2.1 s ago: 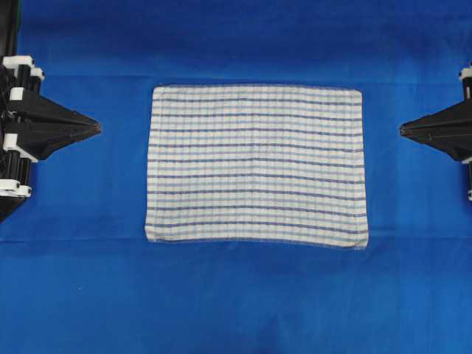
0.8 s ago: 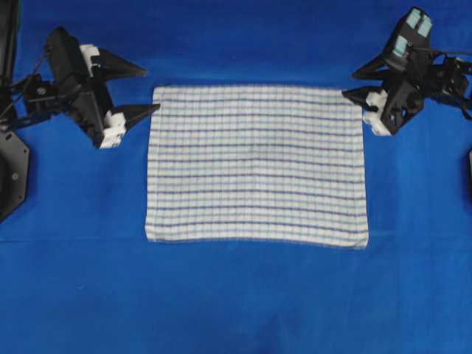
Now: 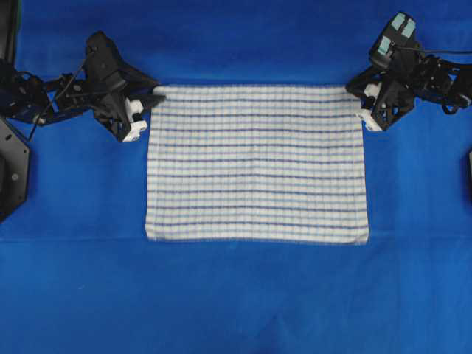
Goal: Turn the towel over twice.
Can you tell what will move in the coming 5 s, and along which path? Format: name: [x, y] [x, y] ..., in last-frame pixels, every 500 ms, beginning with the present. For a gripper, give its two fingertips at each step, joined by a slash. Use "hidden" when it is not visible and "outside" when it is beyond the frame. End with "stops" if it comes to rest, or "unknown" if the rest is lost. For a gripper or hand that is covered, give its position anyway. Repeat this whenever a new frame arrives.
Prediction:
blue-striped white towel: [257, 164] [257, 162] [258, 104] [253, 35] [253, 28] [256, 58] [254, 121] [249, 155] [246, 164] stops
robot's left gripper: [157, 83]/[164, 97] [159, 89]/[161, 93] [150, 29]/[153, 33] outside outside [145, 67]/[147, 72] [150, 165]/[150, 170] [146, 229]/[145, 234] [142, 231]/[141, 236] [149, 213]/[139, 256] [141, 178]/[130, 225]
robot's right gripper: [349, 96]/[358, 83] [351, 91]/[357, 81] [365, 23]/[375, 13] outside outside [373, 74]/[379, 61] [363, 173]/[367, 160] [355, 227]/[357, 214] [348, 238]/[350, 225] [341, 253]/[344, 210] [356, 193]/[355, 145]

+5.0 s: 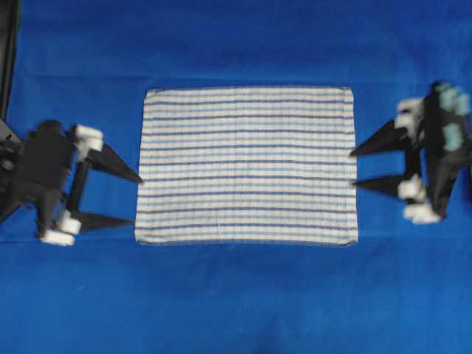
blue-striped white towel: [246, 165] [246, 165] [246, 165] [246, 165] [246, 165] [246, 165] [247, 161] [249, 133] [245, 62] [246, 25] [243, 32]
robot's left gripper: [142, 179]/[131, 225] [102, 145]/[93, 192] [101, 135]/[95, 183] [126, 91]/[135, 131] [147, 79]/[160, 113] [155, 90]/[161, 104] [158, 97]/[159, 101] [157, 61]/[158, 65] outside outside outside/[121, 0]
robot's right gripper: [356, 194]/[354, 146] [390, 154]/[392, 106] [386, 151]/[389, 105] [353, 105]/[369, 69] [336, 98]/[354, 68] [340, 95]/[354, 74] [342, 92]/[347, 82] [349, 47]/[356, 38] outside outside outside

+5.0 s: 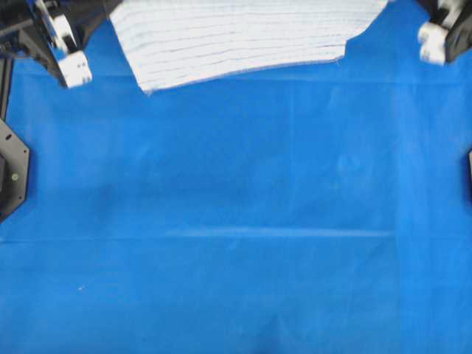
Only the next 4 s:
blue-striped white towel: [243, 31] [243, 110] [242, 146] [241, 162] stops
robot's left gripper: outside [143, 137]/[143, 142] [149, 217]/[149, 221] [146, 231]/[145, 235] [148, 214]/[140, 247] [144, 185]/[133, 231] [102, 140]/[93, 191] [86, 126]/[81, 175] [84, 126]/[79, 175]
robot's right gripper: outside [360, 147]/[366, 136] [351, 219]/[356, 208] [343, 233]/[348, 221] [336, 241]/[351, 205] [335, 201]/[348, 154] [386, 141]/[402, 90] [416, 128]/[433, 81] [423, 109]/[445, 64]

